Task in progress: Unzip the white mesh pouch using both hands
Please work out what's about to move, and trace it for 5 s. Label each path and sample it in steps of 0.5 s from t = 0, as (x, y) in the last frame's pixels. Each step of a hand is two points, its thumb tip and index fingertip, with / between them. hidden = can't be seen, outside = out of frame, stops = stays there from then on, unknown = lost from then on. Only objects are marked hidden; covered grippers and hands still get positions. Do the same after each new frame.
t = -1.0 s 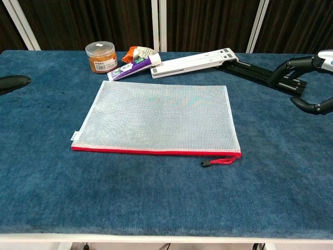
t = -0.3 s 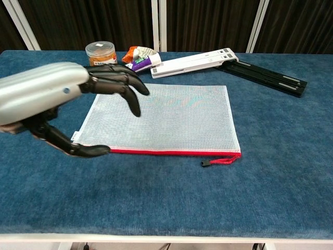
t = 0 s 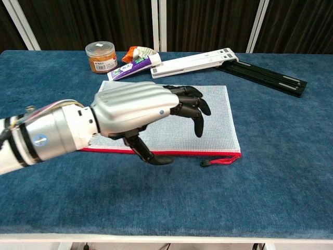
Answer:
white mesh pouch with red zipper: (161, 119) (161, 119) (161, 119) (161, 119) (159, 118) (158, 114) (141, 104) (141, 99) (141, 98) (142, 94) (146, 87)
left robot hand: (171, 160)/(199, 135) (195, 170)/(217, 151) (200, 173)/(219, 157) (204, 170)/(214, 161) (202, 165)/(208, 158) (198, 117)/(202, 114) (182, 40)/(185, 34) (166, 18)/(169, 13) (160, 15)/(162, 9) (152, 13)/(155, 8) (140, 15)/(143, 10)
right robot hand: outside outside outside outside outside outside (294, 71)/(275, 53) (222, 52)/(207, 41) (192, 57)/(182, 47) (181, 57)/(178, 51) (174, 46)/(175, 42)

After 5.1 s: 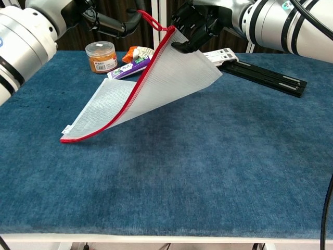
white mesh pouch with red zipper: (146, 86) (146, 76) (145, 69) (148, 61) (154, 52) (161, 40) (176, 32) (183, 35) (182, 59) (164, 109) (178, 121)
left robot hand: (139, 16)/(142, 10) (134, 26)/(137, 21) (129, 33)/(131, 27) (123, 33)/(125, 27) (117, 38)/(120, 32) (99, 50)/(102, 45) (71, 72)/(73, 67) (45, 92)/(49, 85) (37, 91)/(44, 76) outside outside
right robot hand: (173, 45)/(175, 41) (169, 29)/(172, 25) (172, 19)/(174, 15) (175, 9)/(177, 5) (176, 1)/(178, 0) outside outside outside (216, 24)/(217, 18) (241, 124)/(223, 93) (296, 135)/(263, 87)

